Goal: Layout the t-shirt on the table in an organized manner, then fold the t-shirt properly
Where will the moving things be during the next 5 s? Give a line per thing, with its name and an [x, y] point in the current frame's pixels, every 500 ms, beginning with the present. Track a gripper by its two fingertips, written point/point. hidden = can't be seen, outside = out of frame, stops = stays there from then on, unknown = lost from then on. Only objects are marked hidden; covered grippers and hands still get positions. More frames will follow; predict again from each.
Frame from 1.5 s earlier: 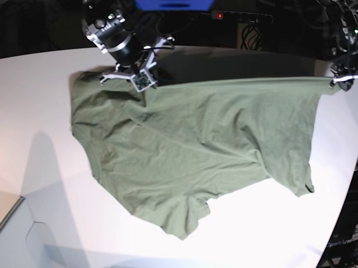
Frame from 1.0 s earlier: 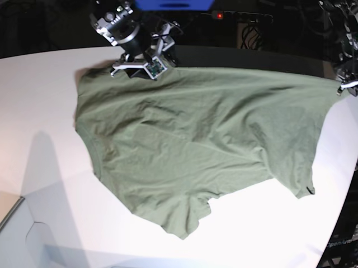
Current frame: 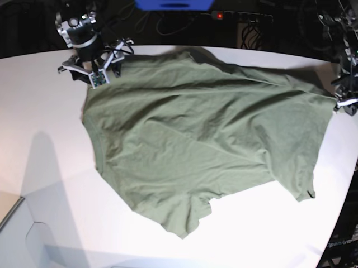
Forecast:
green t-shirt: [197, 137] [197, 136] [197, 136] [197, 150] [197, 164] [187, 200] [168, 240] [162, 221] [173, 195] [168, 212] [157, 239]
robot's left gripper: [352, 115]/[351, 116] [351, 118]/[350, 119] [350, 117]/[350, 118] [352, 120]/[352, 121] [340, 174]/[340, 175] [311, 239]/[310, 240] outside outside [333, 210]/[332, 210] [321, 262]/[321, 262] outside
robot's right gripper: [116, 77]/[97, 85] [116, 69]/[98, 75] [109, 73]/[106, 74] [105, 87]/[102, 88] [84, 148]/[82, 148] [60, 229]/[57, 229] outside [40, 248]/[37, 248] [63, 176]/[61, 176] [49, 239]/[46, 239] outside

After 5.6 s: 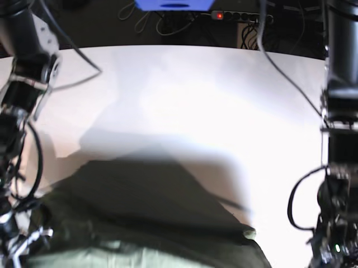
green t-shirt: [143, 246] [165, 190] [180, 170] [181, 166] [182, 164] [182, 164] [183, 163] [184, 164] [188, 167] stops
robot's left gripper: outside [303, 211]/[302, 211] [325, 147]/[325, 148] [321, 136]/[320, 137] [320, 136]/[320, 137] [320, 136]/[319, 136] [326, 134]/[326, 134] [328, 134]/[328, 134] [330, 130]/[329, 130] [329, 135]/[329, 135] [330, 136]/[329, 137]
robot's right gripper: outside [53, 181]/[51, 181] [69, 160]/[66, 161] [93, 156]/[81, 164] [67, 121]/[45, 130] [93, 119]/[72, 127] [87, 137]/[75, 141] [80, 178]/[78, 179] [70, 187]/[56, 195] [85, 139]/[63, 152] [111, 130]/[89, 142]

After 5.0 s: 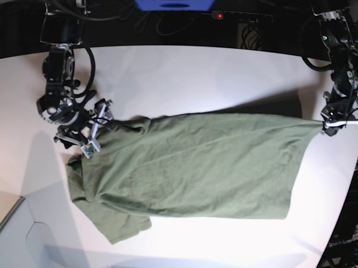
robot's right gripper: [111, 130]/[89, 142] [105, 134]/[97, 139] [83, 135]/[82, 136] [86, 137]/[72, 145] [103, 132]/[89, 143] [99, 134]/[86, 147] [99, 130]/[90, 145] [84, 128]/[83, 129] [77, 156]/[76, 157] [101, 146]/[100, 147] [98, 125]/[98, 126]

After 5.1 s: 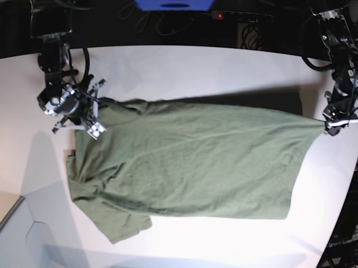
green t-shirt: [183, 162] [180, 146] [180, 146] [180, 147] [182, 151] [182, 152] [182, 152] [182, 152] [182, 154] stops
robot's right gripper: [93, 115]/[92, 116] [76, 116]/[73, 120] [83, 89]/[67, 103] [92, 92]/[77, 104] [80, 142]/[63, 153] [84, 84]/[67, 95] [102, 91]/[85, 103] [106, 89]/[90, 101] [98, 84]/[97, 85] [87, 113]/[86, 114] [142, 101]/[142, 103]

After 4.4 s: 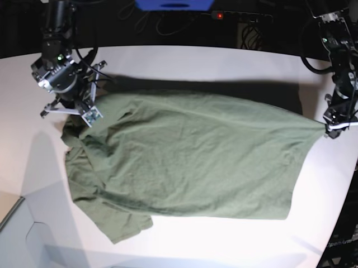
robot's right gripper: [86, 105]/[85, 106] [132, 107]/[131, 109] [150, 103]/[149, 106] [105, 129]/[92, 143] [107, 97]/[95, 110] [132, 98]/[122, 112] [107, 142]/[94, 155] [138, 118]/[127, 133] [150, 118]/[139, 132] [145, 120]/[145, 120] [129, 92]/[128, 92]

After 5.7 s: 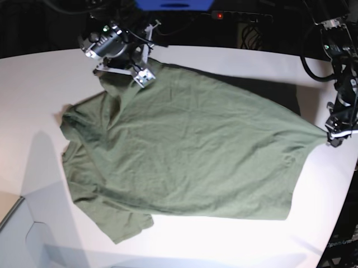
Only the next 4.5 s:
green t-shirt: [182, 146] [182, 146] [182, 146] [182, 146] [171, 150] [164, 147] [164, 141] stops
robot's left gripper: [335, 147]/[334, 148] [334, 142]/[333, 142] [333, 141]/[333, 141] [333, 137]/[333, 138] [333, 137]/[332, 138] [332, 143]/[332, 144] stops
robot's right gripper: [146, 52]/[133, 62] [86, 70]/[71, 74] [106, 122]/[92, 129] [117, 114]/[102, 122] [92, 122]/[90, 123] [81, 104]/[75, 106] [80, 86]/[64, 91] [75, 98]/[59, 103] [87, 102]/[72, 109] [97, 97]/[86, 102]

